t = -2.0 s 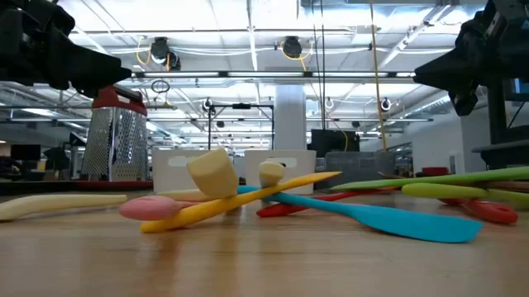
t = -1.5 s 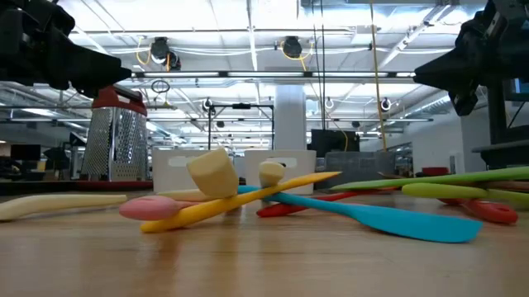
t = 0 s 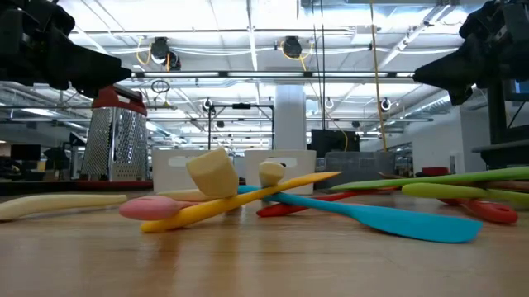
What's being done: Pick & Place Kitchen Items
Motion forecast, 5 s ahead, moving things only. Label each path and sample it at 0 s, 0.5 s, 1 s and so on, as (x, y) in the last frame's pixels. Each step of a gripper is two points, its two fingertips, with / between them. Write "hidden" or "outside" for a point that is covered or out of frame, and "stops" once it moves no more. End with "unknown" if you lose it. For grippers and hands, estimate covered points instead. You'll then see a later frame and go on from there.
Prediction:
robot's left gripper: (131, 72)/(120, 62) (133, 74)/(124, 65) (135, 78)/(130, 72) (135, 79)/(131, 74) (135, 81)/(131, 76) (134, 86)/(130, 82) stops
robot's right gripper: (416, 76)/(415, 79) (416, 78)/(415, 82) (416, 72)/(414, 77) (396, 49)/(394, 55) (380, 46)/(375, 54) (479, 53)/(452, 77) (495, 51)/(469, 75) (492, 100)/(466, 117) (474, 134)/(448, 145) (414, 136)/(399, 144) (414, 177)/(402, 179)

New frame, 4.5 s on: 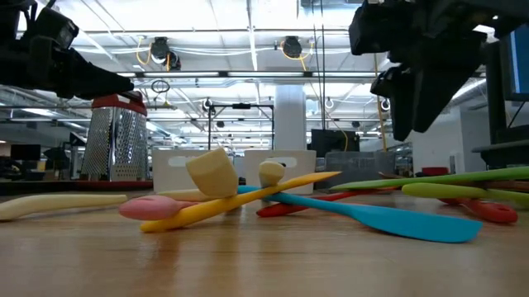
green silicone spatula: (445, 178) (445, 178) (445, 178) (445, 178) (445, 178) (445, 178) (445, 178) (438, 177) (438, 148) (436, 124) (432, 105)
pink silicone spatula: (157, 207) (157, 207) (157, 207) (157, 207) (157, 207) (157, 207) (157, 207) (157, 207) (149, 210) (145, 212) (144, 213)
large cream utensil: (207, 179) (207, 179) (207, 179) (207, 179) (207, 179) (207, 179) (207, 179) (207, 179) (212, 180) (218, 180) (223, 179)
robot's right gripper: (416, 133)/(400, 142) (414, 177)/(402, 179) (411, 178)/(400, 179) (423, 179)/(413, 181) (435, 180)/(423, 181) (431, 188)/(421, 188) (427, 196)/(422, 196) (411, 193)/(410, 193) (394, 156)/(394, 157) (441, 146)/(440, 147) (422, 119)/(423, 119)

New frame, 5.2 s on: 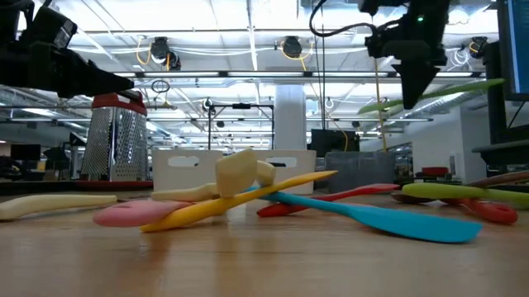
green silicone spatula: (430, 96) (417, 107) (390, 126) (380, 131) (370, 136) (363, 138) (362, 138) (362, 139) (362, 146) (361, 162) (361, 162)
robot's right gripper: (413, 108)/(414, 108) (401, 123)/(402, 123) (381, 138)/(383, 138) (362, 150)/(364, 150) (359, 152)/(362, 153) (350, 152)/(353, 152) (349, 151)/(352, 152) (349, 151)/(352, 152) (345, 150)/(353, 153) (342, 147)/(354, 151) (342, 116)/(352, 121)

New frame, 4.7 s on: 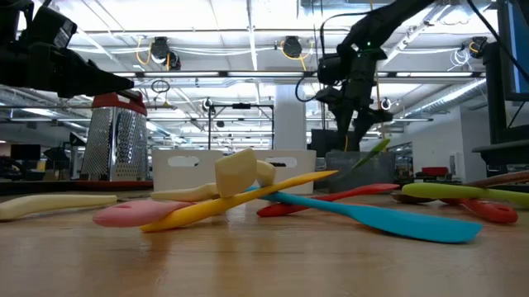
robot's left gripper: (134, 85)/(130, 83) (134, 85)/(130, 83) (134, 85)/(130, 83) (134, 84)/(130, 83) (134, 84)/(130, 83) (134, 85)/(130, 83) (134, 85)/(130, 83) (134, 85)/(130, 82) (135, 70)/(132, 64) (137, 54)/(130, 51) (158, 46)/(147, 35)
robot's right gripper: (344, 140)/(356, 144) (341, 106)/(351, 112) (344, 101)/(353, 108) (342, 90)/(347, 101) (357, 52)/(354, 70) (366, 62)/(357, 79) (374, 96)/(364, 109) (373, 78)/(362, 94) (370, 56)/(359, 73) (349, 52)/(344, 65) (371, 31)/(364, 44)

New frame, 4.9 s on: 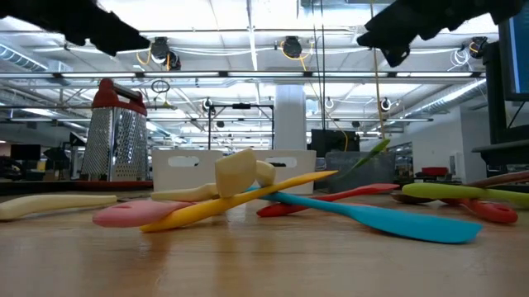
robot's left gripper: (153, 45)/(142, 36) (189, 36)/(175, 17) (192, 15)/outside outside (220, 32)/outside (175, 84)/(219, 47) (121, 115)/(172, 92) (134, 117)/(184, 93) (159, 160)/(212, 134) (144, 166)/(201, 141) (147, 172)/(200, 149)
robot's right gripper: (366, 28)/(359, 42) (395, 39)/(385, 50) (422, 40)/(409, 52) (431, 35)/(416, 48) (430, 34)/(416, 47) (433, 45)/(418, 57) (432, 44)/(418, 56) (436, 31)/(421, 43) (443, 31)/(427, 44) stops

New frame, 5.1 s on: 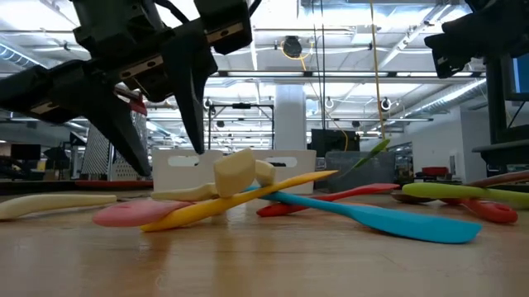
pink silicone spatula: (144, 213) (144, 213) (144, 213) (143, 214) (138, 214) (88, 233) (88, 233) (88, 233) (91, 232) stops
blue silicone spatula: (372, 215) (372, 215) (372, 215) (372, 215) (365, 191) (372, 214) stops
robot's left gripper: (152, 173)/(202, 150) (149, 176)/(200, 155) (147, 176)/(198, 156) (136, 223)/(192, 206) (109, 233)/(153, 225) (120, 231)/(123, 231) (121, 226)/(122, 226) (126, 226)/(146, 221) (131, 225)/(170, 216) (157, 224)/(184, 218) (127, 250)/(132, 249)

